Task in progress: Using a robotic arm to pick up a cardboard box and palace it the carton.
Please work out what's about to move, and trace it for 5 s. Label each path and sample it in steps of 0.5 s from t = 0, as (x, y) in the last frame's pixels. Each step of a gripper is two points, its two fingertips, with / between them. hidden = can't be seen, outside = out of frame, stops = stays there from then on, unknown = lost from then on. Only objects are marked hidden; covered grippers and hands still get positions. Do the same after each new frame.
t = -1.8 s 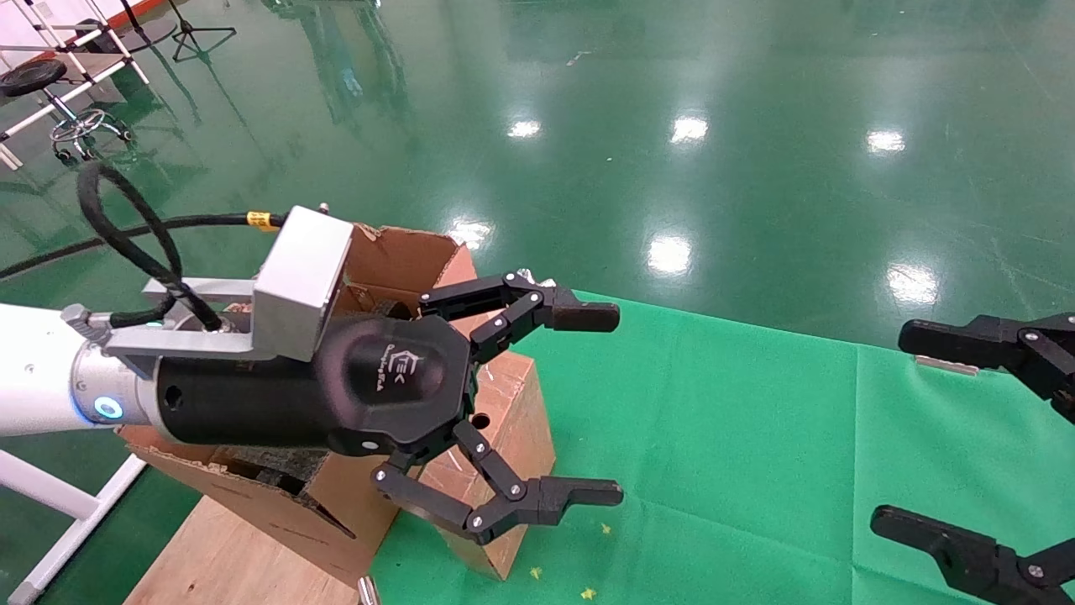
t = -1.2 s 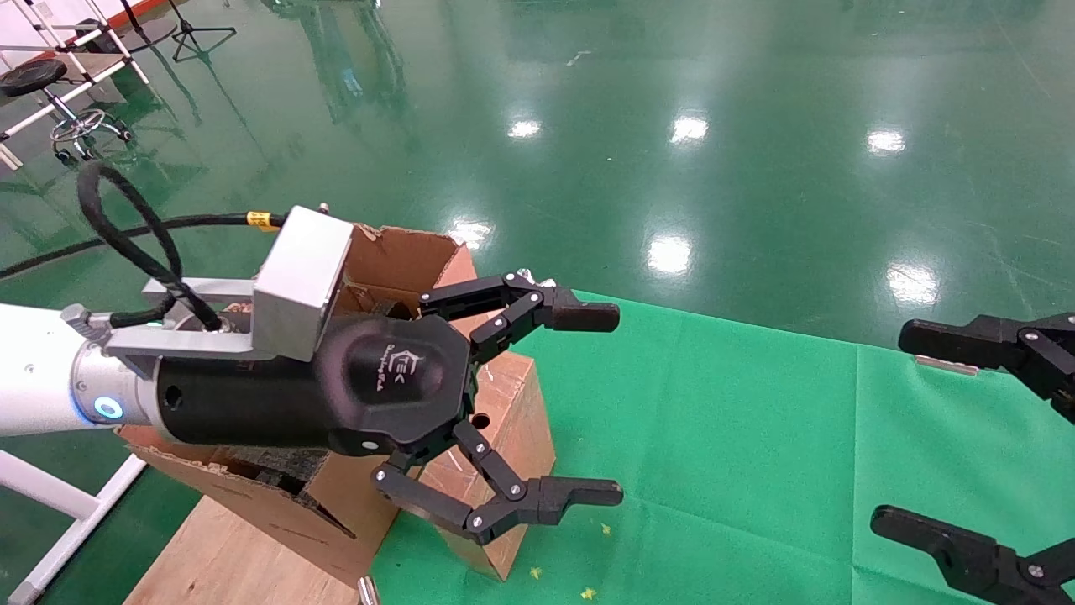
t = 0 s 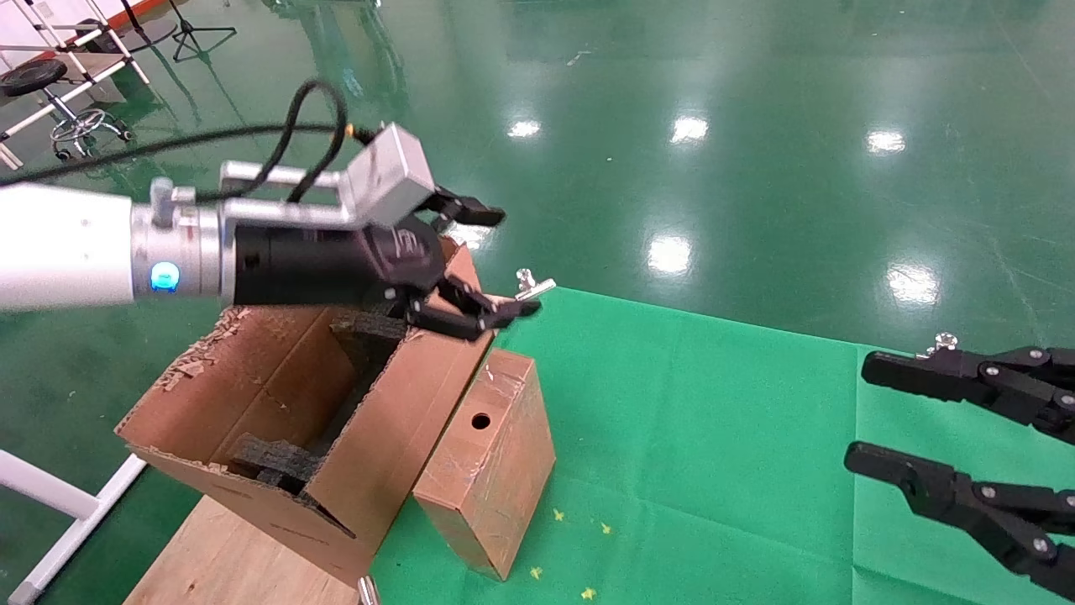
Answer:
small cardboard box: (485, 462) (485, 462) (485, 462) (485, 462) (485, 462) (483, 462) (476, 461) (477, 405) (406, 150) (272, 264) (255, 346)
robot's left gripper: (534, 305)/(511, 226) (506, 305)/(471, 251) (514, 379)/(474, 333) (526, 427)/(485, 379) (522, 437)/(486, 383) (520, 435)/(486, 381) (521, 429)/(493, 386) (517, 333)/(502, 312) (392, 125)/(379, 112) (297, 212)/(286, 202) (273, 280)/(263, 273)
robot's right gripper: (1051, 551)/(1065, 429) (1037, 501)/(1042, 462) (1037, 486)/(1038, 476) (1036, 486)/(1038, 476) (1037, 486)/(1038, 476) (1037, 490)/(1039, 471) (1041, 522)/(1050, 446) (1067, 580)/outside outside stops

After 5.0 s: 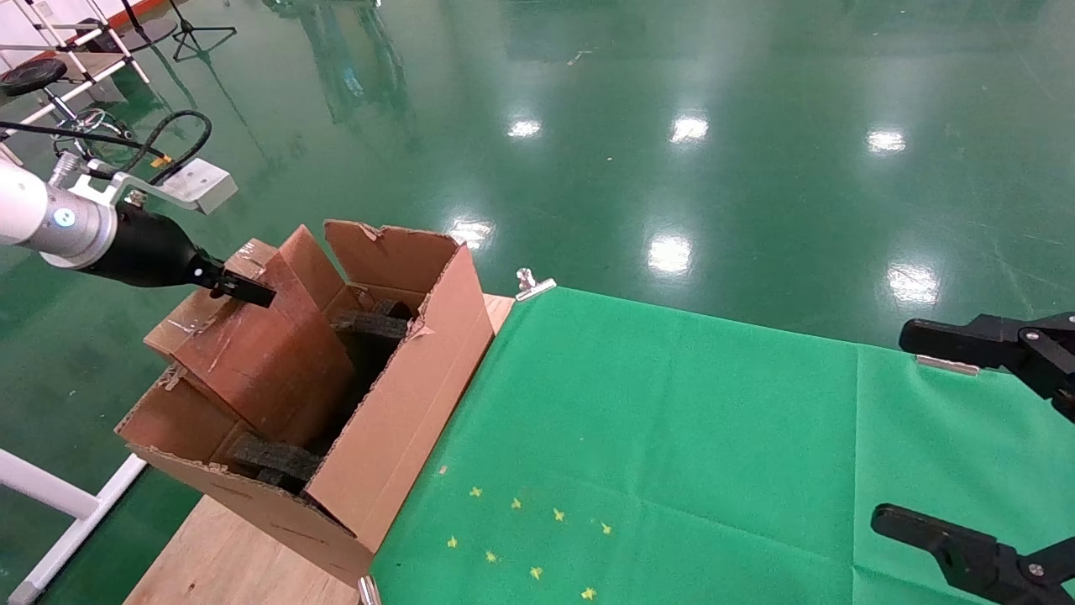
small cardboard box: (255, 346) (263, 359) (269, 371) (273, 377) (295, 398) (332, 430) (346, 442) stops
robot's left gripper: (273, 280)/(263, 273) (274, 305)/(263, 298) (279, 327)/(269, 320) (281, 334)/(270, 326) (283, 335)/(264, 323) (312, 290)/(277, 268) (331, 247)/(288, 220) (393, 251)/(354, 220) (479, 261)/(446, 221) (548, 295)/(523, 234) (595, 396)/(584, 285)

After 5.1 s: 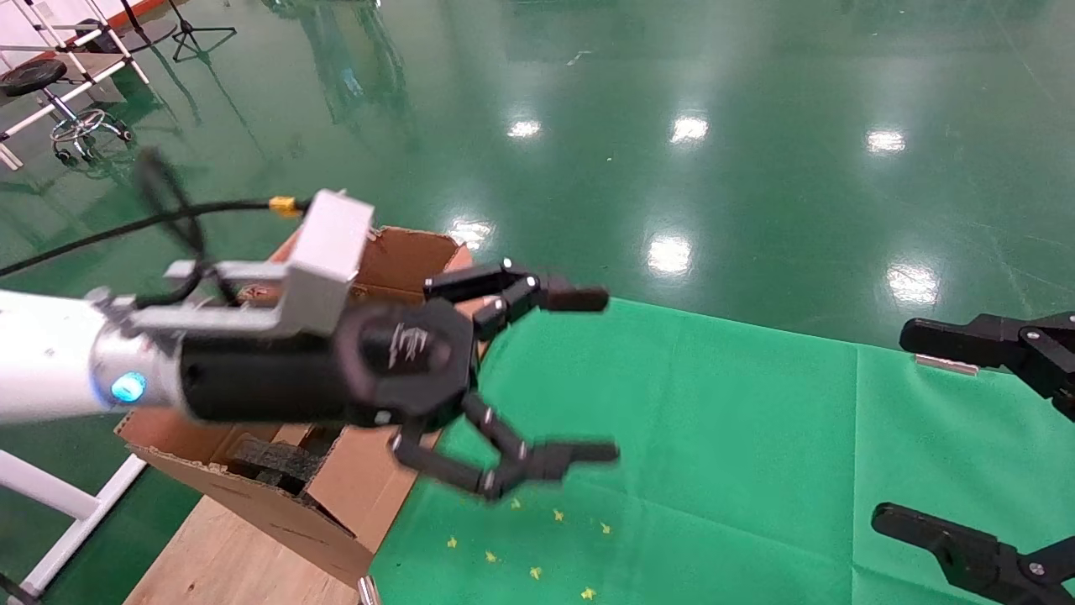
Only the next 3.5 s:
robot's left gripper: (599, 430)/(594, 303) (599, 515)/(606, 347) (600, 491)/(604, 335) (600, 485)/(603, 332) stops

